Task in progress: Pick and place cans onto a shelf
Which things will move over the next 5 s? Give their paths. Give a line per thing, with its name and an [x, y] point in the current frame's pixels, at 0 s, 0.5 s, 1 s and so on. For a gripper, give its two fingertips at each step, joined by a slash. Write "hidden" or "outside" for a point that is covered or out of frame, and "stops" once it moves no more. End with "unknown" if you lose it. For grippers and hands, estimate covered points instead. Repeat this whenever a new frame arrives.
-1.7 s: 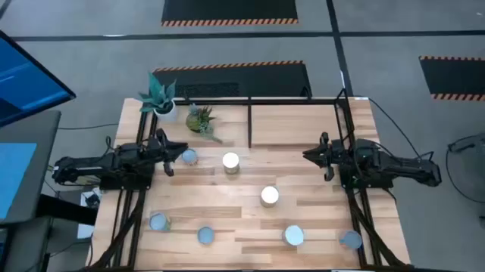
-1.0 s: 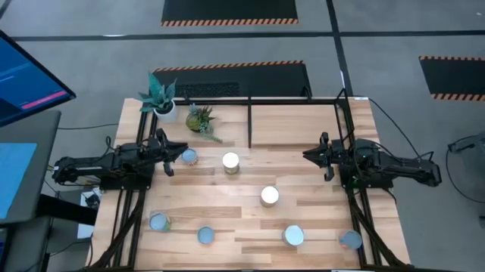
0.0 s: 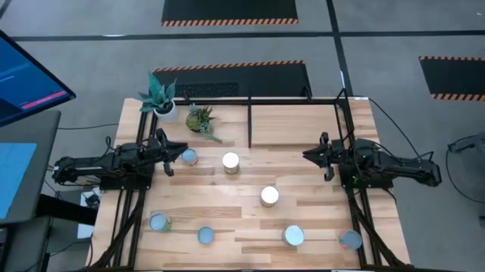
robot's left gripper: [188, 145]/[188, 147] [188, 145]/[188, 147] [188, 145]/[188, 146] [184, 137]/[185, 138] [188, 135]/[188, 136] [221, 139]/[222, 141] [225, 148]/[226, 150] [224, 150]/[227, 155] [223, 151]/[226, 156] [225, 154]/[226, 157] [228, 156]/[228, 156]
robot's right gripper: [303, 156]/[303, 153] [304, 155]/[303, 152] [304, 154]/[303, 152] [307, 141]/[306, 139] [305, 143]/[305, 141] [307, 145]/[306, 143] [317, 165]/[318, 162] stops

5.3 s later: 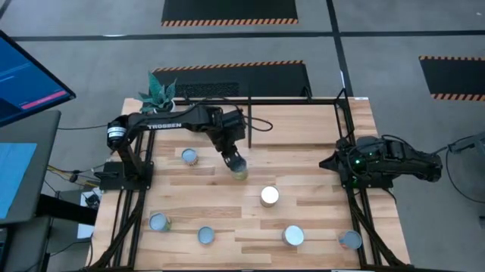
green can with silver lid: [239, 168] [261, 155] [271, 135] [270, 129] [266, 130] stops
robot's left gripper: [234, 157]/[234, 157] [255, 145]/[255, 145] [264, 126]/[264, 126] [264, 121]/[264, 121] [263, 122]/[263, 122] [261, 123]/[261, 123] [261, 122]/[261, 122] [259, 118]/[260, 120] [267, 117]/[268, 119] [227, 156]/[227, 159] [169, 203]/[171, 205]

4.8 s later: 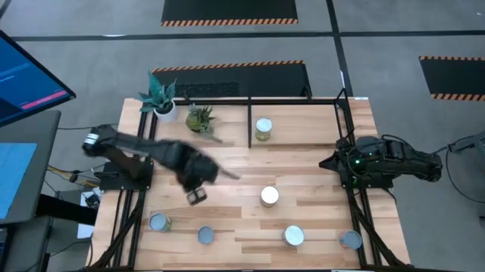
pink and teal can: [160, 222] hidden [160, 221] [175, 203] [186, 191] [191, 186] [199, 177] [207, 169] [211, 166] [211, 166] [226, 168]
robot's left gripper: [191, 185]/[192, 187] [153, 231]/[154, 232] [139, 241]/[139, 241] [180, 210]/[180, 210] [180, 215]/[180, 215] [169, 201]/[169, 201] [204, 180]/[204, 180] [202, 178]/[202, 178] [190, 161]/[190, 161] [196, 158]/[196, 158] [213, 162]/[213, 162]

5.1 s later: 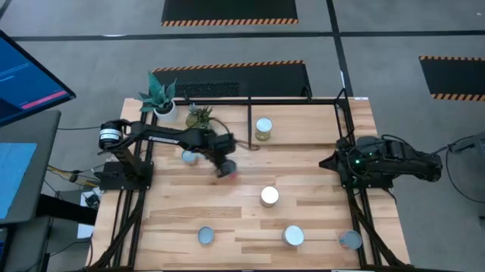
pink and teal can: [230, 169] [244, 169] [257, 168] [265, 168] [274, 167] stops
robot's left gripper: [225, 160]/[225, 160] [210, 166]/[210, 166] [228, 165]/[228, 165] [228, 161]/[228, 161] [237, 164]/[237, 164] [238, 166]/[238, 166] [236, 166]/[236, 166] [235, 166]/[235, 166] [235, 165]/[235, 165] [234, 165]/[234, 165] [234, 161]/[234, 161]
robot's right gripper: [318, 166]/[318, 164] [318, 166]/[318, 164] [318, 166]/[318, 164] [318, 165]/[318, 162] [307, 163]/[308, 160] [297, 159]/[299, 158] [287, 165]/[289, 163] [284, 164]/[290, 162] stops

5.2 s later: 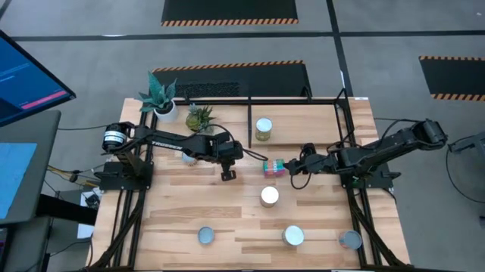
robot's left gripper: [234, 159]/[234, 159] [234, 157]/[234, 157] [234, 157]/[234, 157] [232, 154]/[232, 154] [230, 154]/[230, 154] [229, 154]/[229, 154] [229, 154]/[229, 154] [224, 154]/[224, 154] [205, 133]/[205, 133] [195, 127]/[195, 127] [194, 130]/[194, 130]
robot's right gripper: [282, 164]/[289, 163] [280, 161]/[286, 160] [276, 159]/[282, 158] [274, 159]/[280, 159] [276, 159]/[283, 160] [275, 160]/[282, 161] [276, 160]/[282, 161] [256, 147]/[260, 143] [262, 154]/[270, 151] [278, 163]/[286, 163] [276, 166]/[282, 167]

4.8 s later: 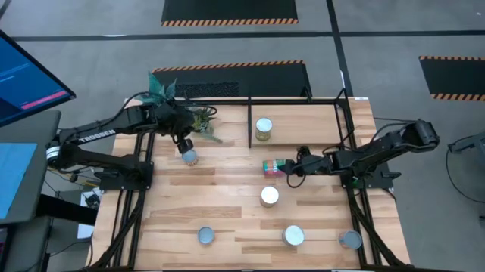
pink and teal can: [274, 168] [273, 167] [271, 163] [296, 146] [304, 134] [307, 131] [307, 131] [305, 130] [305, 128] hidden [305, 128]
robot's right gripper: [278, 167]/[283, 168] [277, 166]/[281, 166] [276, 165]/[276, 165] [295, 151]/[295, 151] [306, 129]/[306, 129] [306, 133]/[306, 133] [305, 133]/[305, 133] [301, 129]/[305, 126] [291, 124]/[296, 120] [279, 167]/[282, 162] [265, 184]/[268, 179]

